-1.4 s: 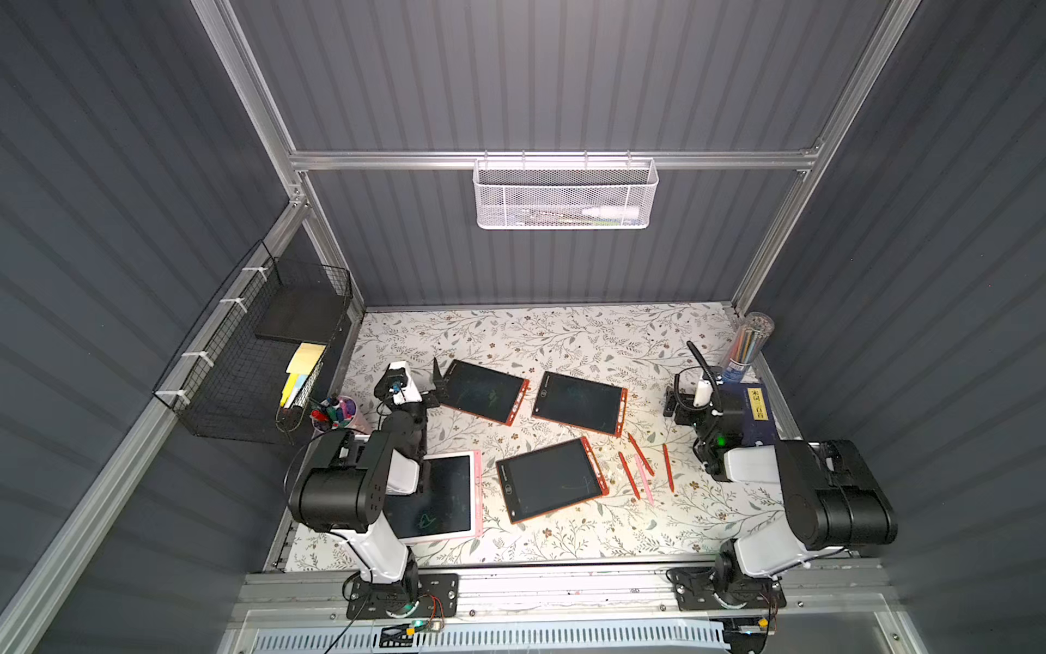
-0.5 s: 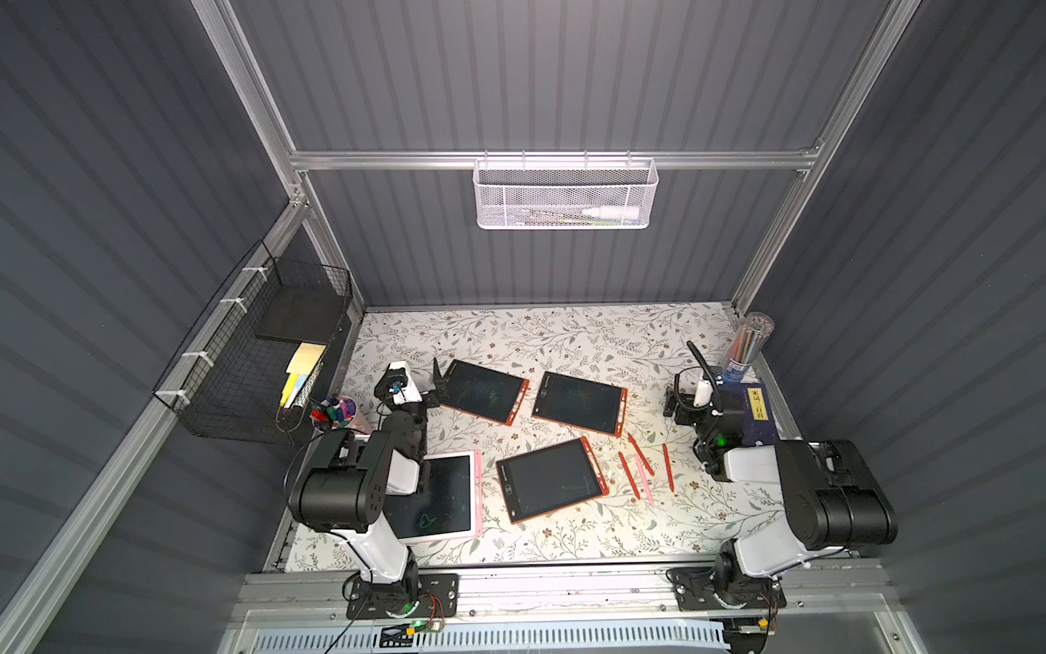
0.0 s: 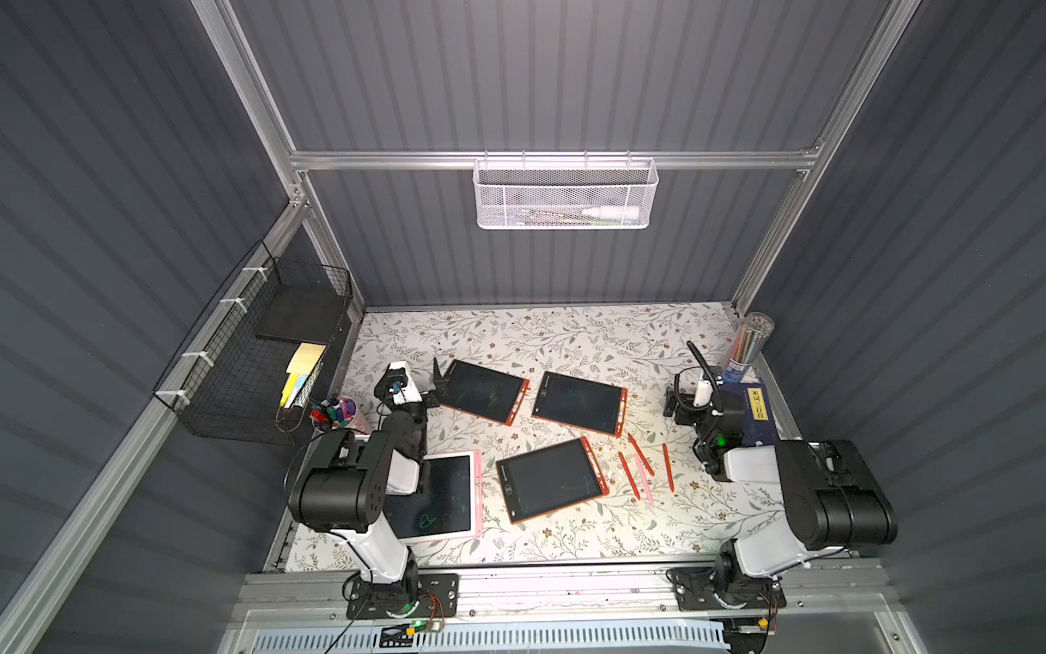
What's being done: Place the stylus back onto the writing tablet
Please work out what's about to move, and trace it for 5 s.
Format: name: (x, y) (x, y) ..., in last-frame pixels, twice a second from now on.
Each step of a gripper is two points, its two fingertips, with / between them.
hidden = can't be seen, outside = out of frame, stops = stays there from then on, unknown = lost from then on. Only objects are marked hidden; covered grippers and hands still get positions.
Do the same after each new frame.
left gripper: (435, 358)/(436, 358) (449, 339)/(450, 339) (463, 321)/(464, 321) (488, 310)/(490, 310) (561, 331)/(562, 332) (580, 355)/(581, 358) (587, 383)/(587, 387) (601, 418)/(601, 422) (611, 440)/(611, 443) stops
right gripper: (665, 409)/(670, 392) (666, 403)/(671, 387) (668, 398)/(672, 381) (667, 399)/(672, 382) (660, 422)/(665, 411) (662, 444)/(670, 440) (663, 457)/(674, 456) (662, 461)/(675, 461) (663, 463)/(674, 463) stops

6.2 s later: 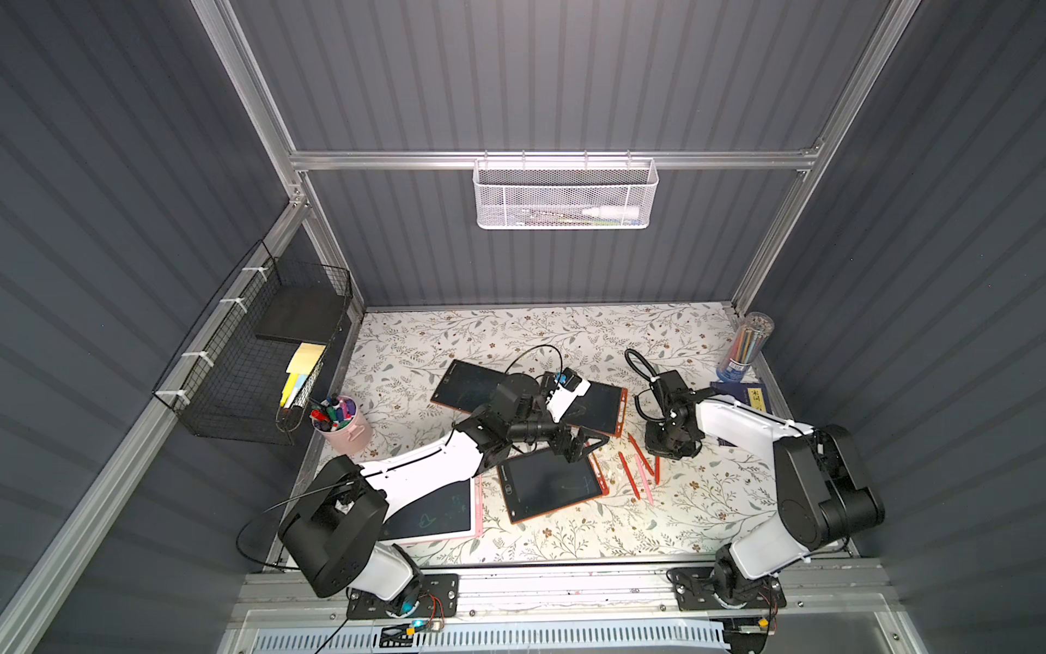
red stylus: (657, 459) (637, 448) (614, 447) (596, 451) stops
left gripper: (608, 438)/(608, 441) (600, 437)/(600, 440) (589, 440)/(589, 444) (583, 447)/(583, 450) stops
right gripper: (654, 455)/(660, 455) (634, 445)/(640, 445) (609, 444)/(615, 442) (591, 447)/(597, 445) (586, 450)/(592, 448) (585, 451)/(592, 450) (584, 450)/(591, 448) stops

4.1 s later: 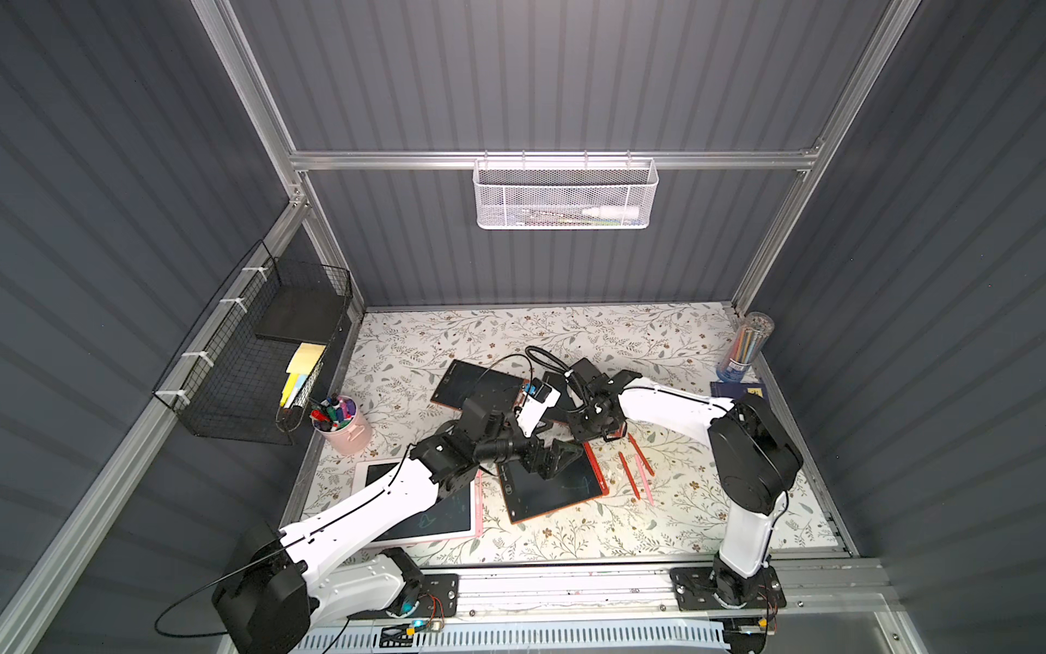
right gripper: (582, 443)/(588, 441) (582, 443)/(589, 441) (583, 443)/(589, 441) (583, 443)/(590, 441) (585, 444)/(592, 442) (589, 447)/(597, 445) (595, 453)/(603, 451) (597, 457)/(605, 455) stops

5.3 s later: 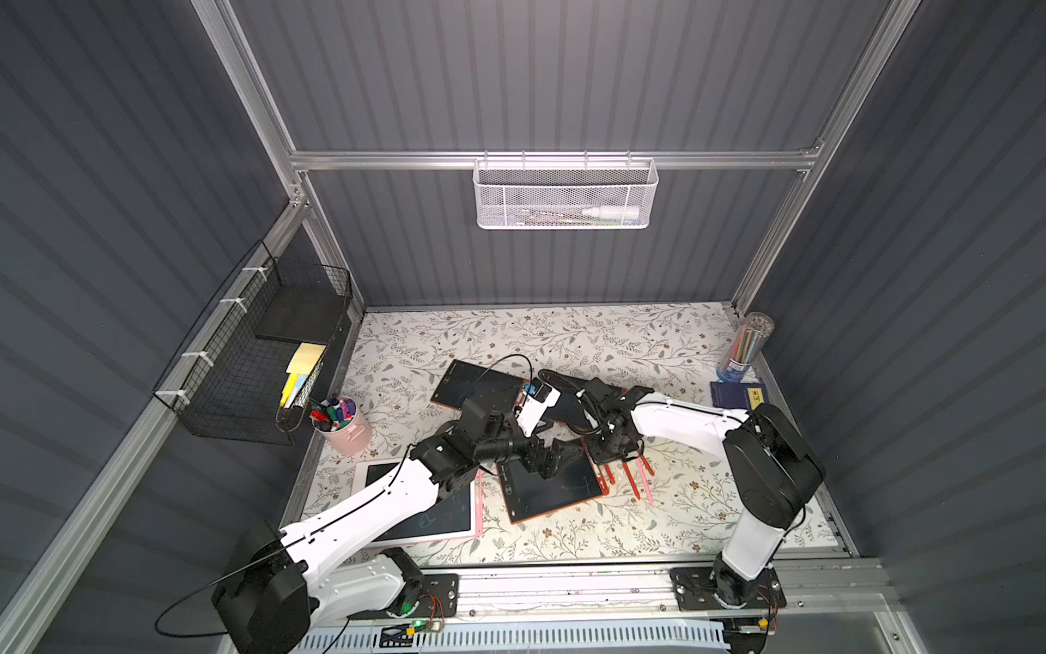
left gripper: (582, 448)/(582, 451) (582, 448)/(582, 451) (582, 448)/(582, 451) (582, 448)/(582, 451) (582, 448)/(582, 451) (582, 448)/(582, 451) (582, 448)/(582, 451) (582, 448)/(582, 451) (579, 447)/(579, 450) (567, 428)/(569, 432) (551, 440)/(552, 443)
right gripper: (598, 463)/(606, 461) (592, 461)/(600, 459) (590, 463)/(598, 461) (590, 463)/(598, 461) (590, 461)/(598, 459) (590, 461)/(598, 459) (590, 464)/(598, 463) (590, 464)/(598, 463) (593, 454)/(602, 452) (600, 459)/(611, 456) (608, 433)/(619, 432)

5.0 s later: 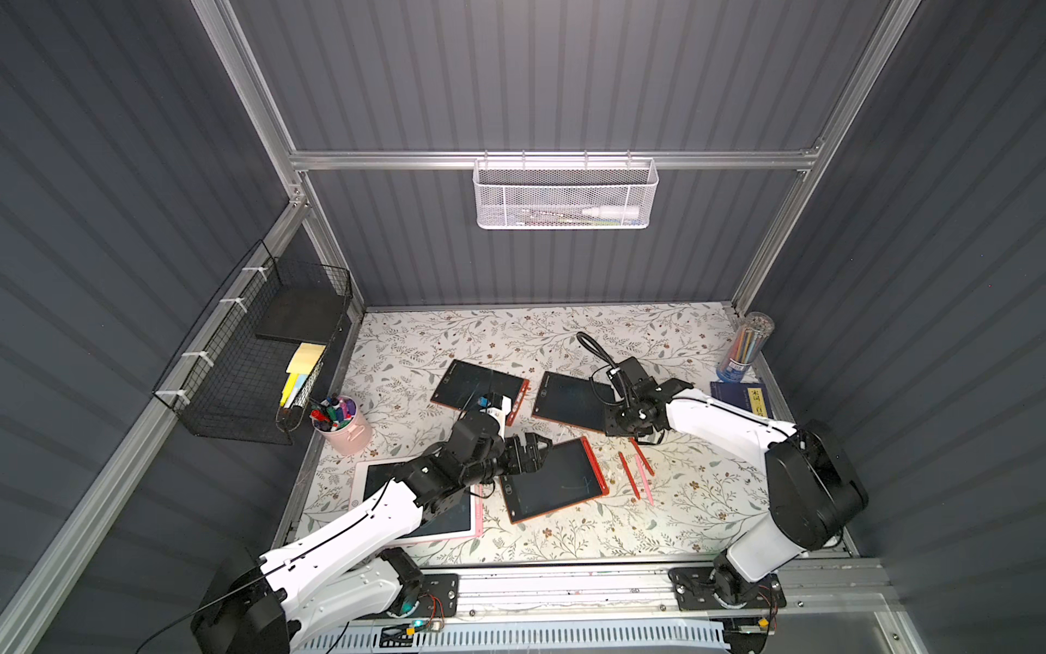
left gripper: (551, 440)/(552, 443) (552, 438)/(554, 441) (554, 429)/(556, 432) (556, 415)/(558, 419) (563, 384)/(563, 387) (581, 375)/(581, 378) (586, 383)/(586, 387) stops
right gripper: (608, 433)/(619, 432) (618, 415)/(628, 415) (617, 414)/(627, 414) (616, 413)/(626, 413) (619, 411)/(629, 411) (625, 408)/(636, 408) (634, 428)/(645, 428) (635, 437)/(646, 436) stops

